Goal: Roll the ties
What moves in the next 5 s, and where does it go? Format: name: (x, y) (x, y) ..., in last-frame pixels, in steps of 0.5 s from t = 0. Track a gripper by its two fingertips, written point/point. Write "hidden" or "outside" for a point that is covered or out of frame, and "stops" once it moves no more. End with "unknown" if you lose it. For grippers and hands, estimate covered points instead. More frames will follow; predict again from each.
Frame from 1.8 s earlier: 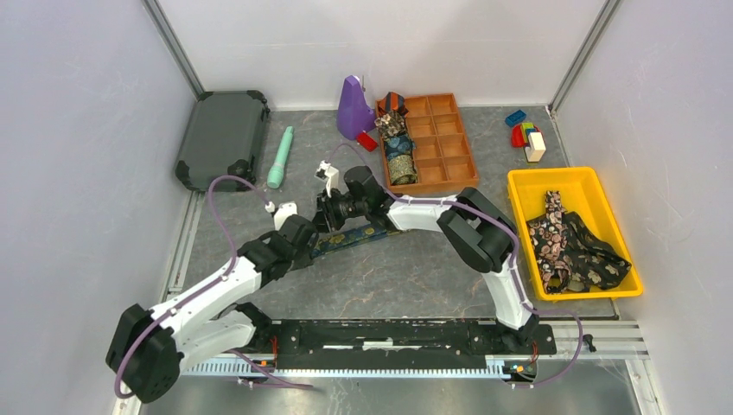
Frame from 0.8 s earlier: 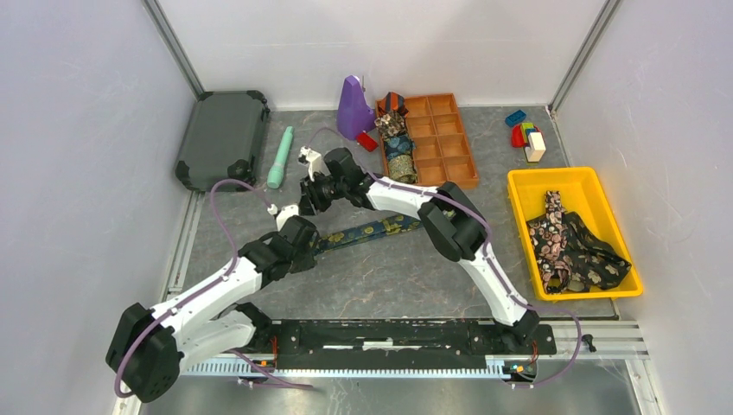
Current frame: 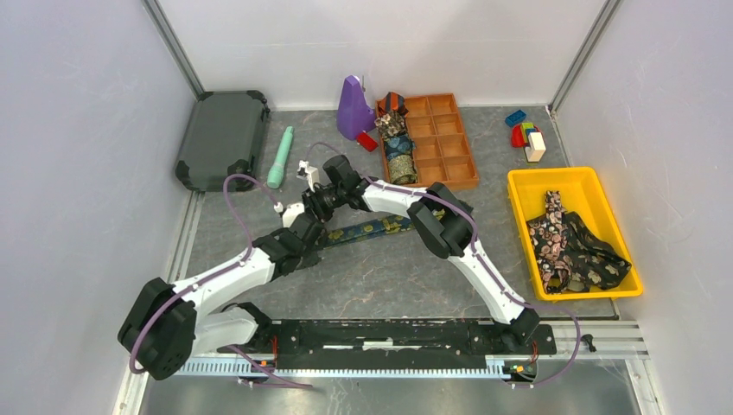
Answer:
navy tie with yellow flowers: (373, 228) (373, 228) (373, 228) (377, 226) (362, 230) stops
robot's left gripper: (309, 257)/(312, 256) (308, 252)/(311, 251) (308, 250)/(311, 250) (305, 251)/(310, 250) (284, 241)/(296, 237) (271, 239)/(285, 232) (272, 243)/(285, 237) (275, 245)/(290, 237) (283, 249)/(303, 238) (292, 248)/(307, 238) (299, 245)/(307, 239)
robot's right gripper: (300, 231)/(302, 228) (300, 232)/(302, 230) (299, 228)/(303, 225) (313, 206)/(322, 201) (301, 217)/(305, 215) (299, 232)/(301, 231) (307, 227)/(308, 226) (312, 230)/(314, 229) (312, 231)/(313, 230) (317, 233)/(318, 232) (318, 233)/(319, 233)

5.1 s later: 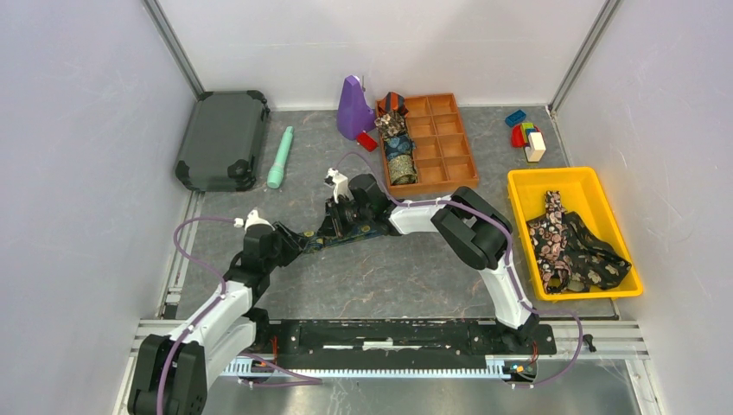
navy tie with yellow flowers: (359, 232) (359, 232) (361, 232) (364, 232) (366, 232) (369, 232) (375, 230) (383, 229) stops
robot's left gripper: (300, 245)/(307, 239) (302, 244)/(307, 240) (303, 242)/(307, 238) (305, 240)/(309, 238) (301, 238)/(306, 237) (302, 237)/(307, 237) (307, 236)/(311, 236) (315, 234)/(319, 235) (322, 235)/(326, 236) (325, 235)/(336, 236) (323, 235)/(337, 236)
robot's right gripper: (318, 234)/(319, 233) (318, 233)/(318, 232) (322, 218)/(326, 214) (322, 227)/(323, 227) (319, 242)/(319, 242) (315, 244)/(316, 244) (336, 232)/(337, 231) (363, 220)/(364, 220) (364, 219)/(364, 219) (363, 217)/(364, 217) (350, 223)/(352, 221)

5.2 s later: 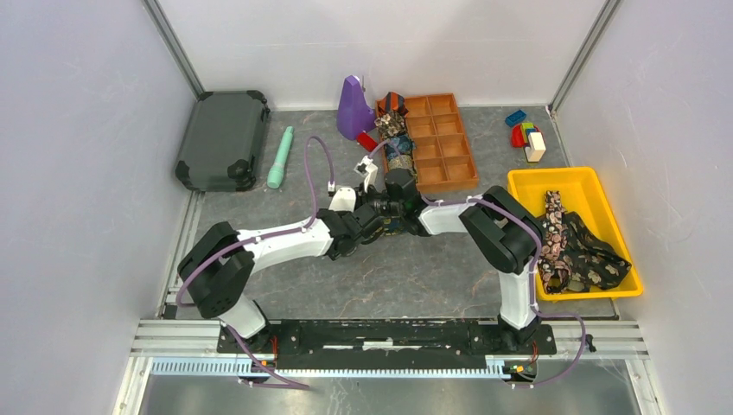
navy tie with yellow flowers: (383, 228) (377, 229) (372, 230) (367, 231) (367, 232) (368, 232) (370, 230) (377, 227) (381, 226) stops
robot's left gripper: (323, 237)/(335, 238) (320, 237)/(337, 238) (317, 230)/(338, 230) (288, 249)/(304, 245) (299, 243)/(316, 238) (302, 241)/(318, 236) (300, 239)/(320, 233) (298, 238)/(319, 230) (300, 231)/(321, 223) (305, 227)/(322, 221) (314, 223)/(322, 221)
robot's right gripper: (336, 221)/(339, 219) (329, 230)/(332, 228) (327, 231)/(329, 229) (329, 225)/(335, 219) (325, 234)/(335, 228) (325, 234)/(334, 231) (325, 230)/(329, 229) (332, 227)/(335, 226) stops

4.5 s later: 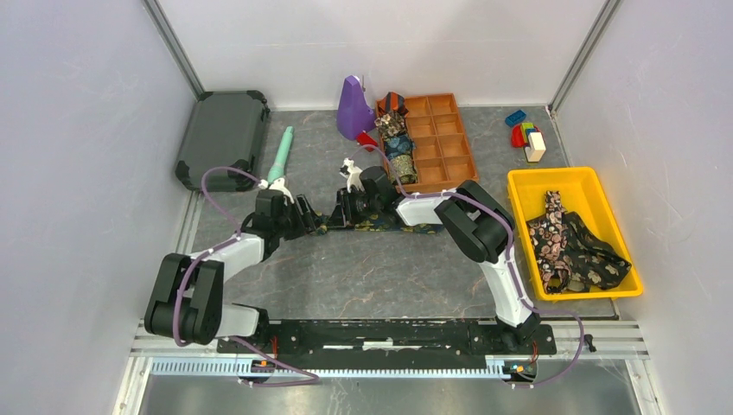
navy tie with yellow flowers: (381, 226) (383, 231) (384, 235) (388, 242) (396, 244) (396, 243) (397, 245) (399, 249) (400, 249) (402, 249) (410, 249)
robot's left gripper: (306, 226)/(322, 221) (315, 223)/(323, 221) (321, 233)/(328, 231) (320, 236)/(328, 234) (321, 237)/(330, 235) (318, 235)/(327, 234) (320, 230)/(329, 229) (324, 231)/(333, 231) (324, 229)/(333, 230) (331, 233)/(345, 236) (333, 232)/(354, 238)
robot's right gripper: (328, 223)/(332, 222) (333, 225)/(338, 223) (357, 230)/(362, 227) (359, 242)/(364, 240) (340, 223)/(344, 221) (339, 234)/(342, 232) (338, 233)/(341, 232) (351, 230)/(354, 229) (369, 226)/(373, 225) (376, 223)/(380, 222) (377, 222)/(380, 221)

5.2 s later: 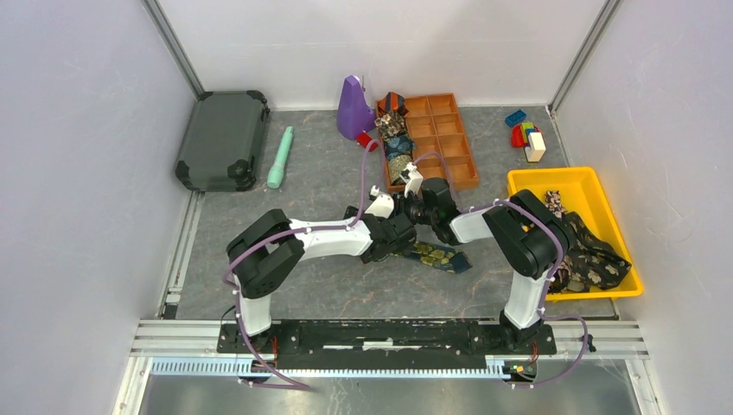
robot's left gripper: (339, 233)/(361, 240) (346, 231)/(374, 241) (349, 225)/(375, 232) (336, 264)/(336, 265) (348, 258)/(348, 258) (351, 248)/(351, 248) (358, 239)/(358, 239) (360, 238)/(360, 238) (358, 239)/(358, 239) (352, 237)/(357, 237) (316, 216)/(342, 212)
robot's right gripper: (376, 221)/(380, 220) (376, 221)/(380, 220) (374, 214)/(379, 213) (357, 197)/(362, 194) (356, 211)/(360, 210) (353, 215)/(356, 213) (351, 217)/(354, 215) (351, 217)/(355, 215) (357, 204)/(368, 200) (361, 194)/(374, 190) (355, 209)/(363, 206)

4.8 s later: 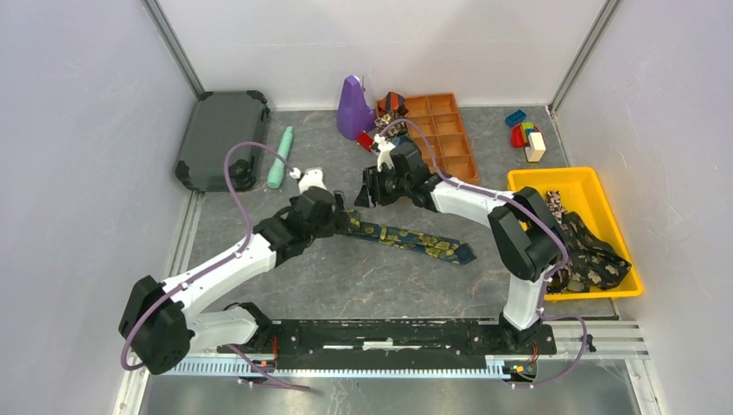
robot's left gripper: (320, 221)/(348, 218) (329, 221)/(353, 219) (339, 219)/(360, 218) (342, 220)/(357, 220) (337, 226)/(351, 228) (331, 233)/(345, 236) (328, 232)/(341, 236) (338, 234)/(350, 240) (345, 232)/(364, 243) (349, 232)/(373, 246) (344, 229)/(373, 238)
robot's right gripper: (356, 202)/(367, 199) (358, 213)/(363, 212) (361, 221)/(363, 221) (361, 225)/(363, 224) (370, 230)/(375, 229) (374, 247)/(378, 245) (382, 241)/(387, 239) (421, 233)/(427, 232) (425, 230)/(432, 229) (421, 207)/(427, 206) (413, 203)/(420, 202)

